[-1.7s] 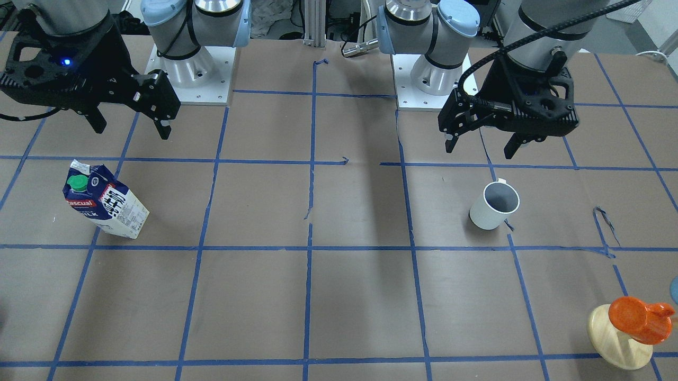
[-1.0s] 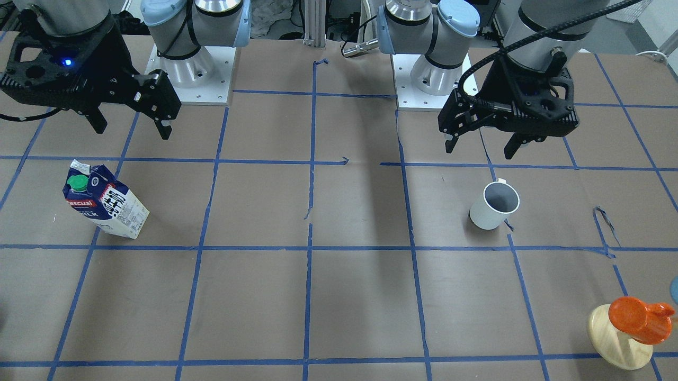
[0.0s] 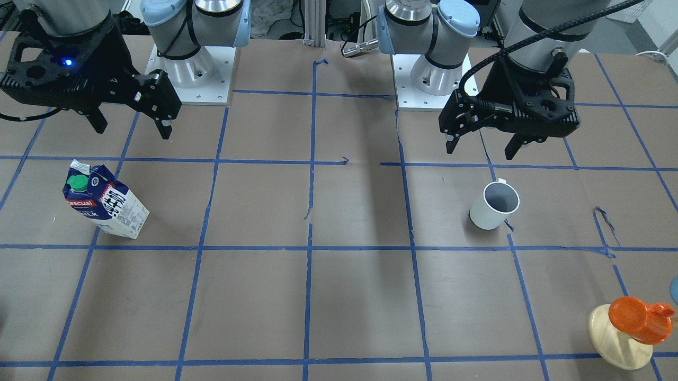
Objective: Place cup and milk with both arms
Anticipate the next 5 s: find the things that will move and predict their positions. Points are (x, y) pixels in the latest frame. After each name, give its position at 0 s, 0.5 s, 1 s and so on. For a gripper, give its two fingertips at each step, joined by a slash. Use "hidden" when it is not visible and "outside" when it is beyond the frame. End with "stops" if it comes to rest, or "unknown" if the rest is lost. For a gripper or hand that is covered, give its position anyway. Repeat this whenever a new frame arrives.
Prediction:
white mug: (494, 205) (494, 205) (494, 205) (494, 205) (494, 205) (494, 205) (495, 206) (496, 206) (477, 208) (432, 210) (387, 213)
robot's left gripper: (504, 155)/(451, 150) (505, 156)/(452, 151) (508, 156)/(454, 151) (577, 163)/(525, 161) (584, 192)/(541, 190) (553, 198)/(514, 196) (535, 202)/(502, 200) (517, 204)/(505, 204) (515, 201)/(513, 202) (483, 200)/(482, 200) (414, 203)/(412, 204)

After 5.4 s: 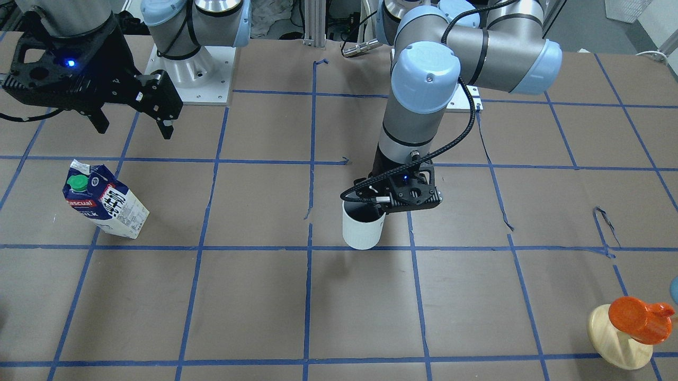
white mug: (363, 221) (337, 267) (325, 280) (315, 287) (311, 290) stops
robot's left gripper: (382, 214)/(380, 215) (361, 252)/(358, 252) (337, 273)/(334, 273) (332, 281)/(330, 281) (342, 281)/(323, 282) (400, 264)/(352, 262) (465, 202)/(411, 197) (476, 150)/(422, 143) (480, 147)/(427, 140) (492, 146)/(438, 140) (495, 146)/(441, 140)
robot's right gripper: (167, 134)/(108, 128) (167, 134)/(108, 128) (167, 134)/(108, 128) (167, 134)/(108, 128) (168, 134)/(109, 128) (168, 134)/(109, 128) (164, 136)/(105, 130) (122, 146)/(64, 134) (97, 161)/(50, 147) (106, 175)/(65, 162) (108, 185)/(71, 174)

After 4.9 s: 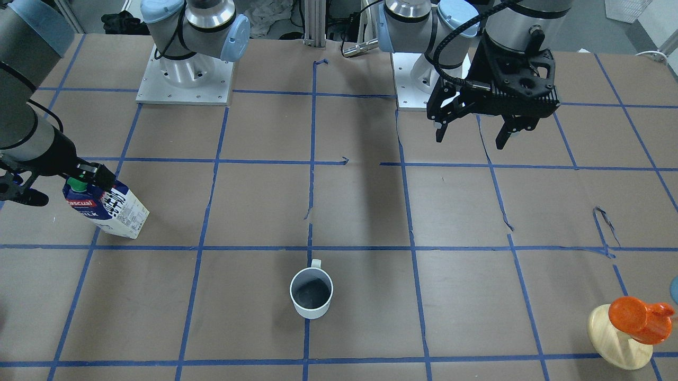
blue and white milk carton: (106, 201) (105, 209) (103, 217) (139, 235) (192, 257) (245, 279) (257, 286) stops
robot's right gripper: (108, 184)/(71, 173) (105, 186)/(81, 179) (102, 188)/(85, 184) (118, 227)/(97, 226) (212, 257)/(192, 259) (256, 263)/(236, 265) (257, 263)/(238, 265) (264, 255)/(217, 260) (226, 195)/(167, 197) (198, 141)/(139, 141) (200, 135)/(142, 135)

